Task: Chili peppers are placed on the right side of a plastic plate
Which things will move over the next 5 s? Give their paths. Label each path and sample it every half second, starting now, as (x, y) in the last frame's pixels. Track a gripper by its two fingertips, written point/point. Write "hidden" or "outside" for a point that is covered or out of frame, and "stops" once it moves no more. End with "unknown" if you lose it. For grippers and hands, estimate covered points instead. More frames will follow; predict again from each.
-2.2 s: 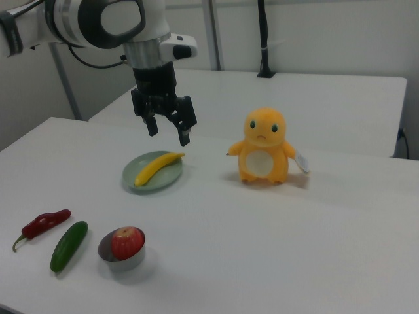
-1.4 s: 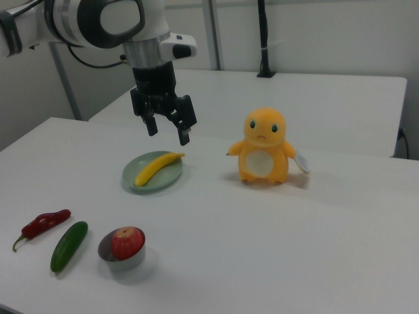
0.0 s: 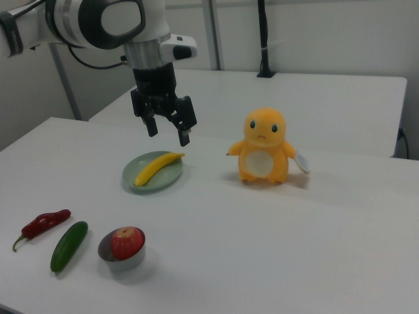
gripper: (185, 144)/(156, 136) (186, 144)/(158, 136) (158, 131)/(133, 124) (103, 138)/(80, 132) (63, 172)/(41, 167) (50, 194)/(30, 187) (46, 207)/(29, 197) (50, 216)/(33, 205) (51, 224)/(35, 213) (51, 228)/(39, 221) (49, 228)/(42, 223)

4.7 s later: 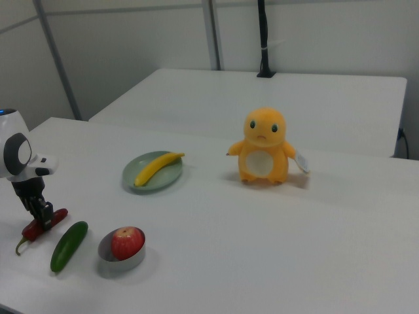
red chili pepper: (43, 225) (42, 210) (43, 194) (55, 173) (84, 160) (135, 155) (166, 156) (185, 162) (196, 171) (207, 180) (209, 181)
gripper: (49, 228)/(42, 224) (50, 226)/(43, 221) (45, 194)/(38, 190) (45, 173)/(36, 171) (95, 157)/(85, 155) (148, 154)/(136, 153) (179, 154)/(167, 153) (200, 159)/(190, 157) (214, 169)/(203, 167) (219, 173)/(207, 171) (224, 172)/(200, 168)

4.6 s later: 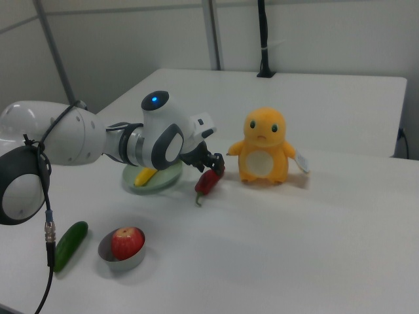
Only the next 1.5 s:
gripper: (220, 173)/(206, 171) (225, 171)/(201, 166) (220, 150)/(195, 147) (197, 138)/(171, 134)

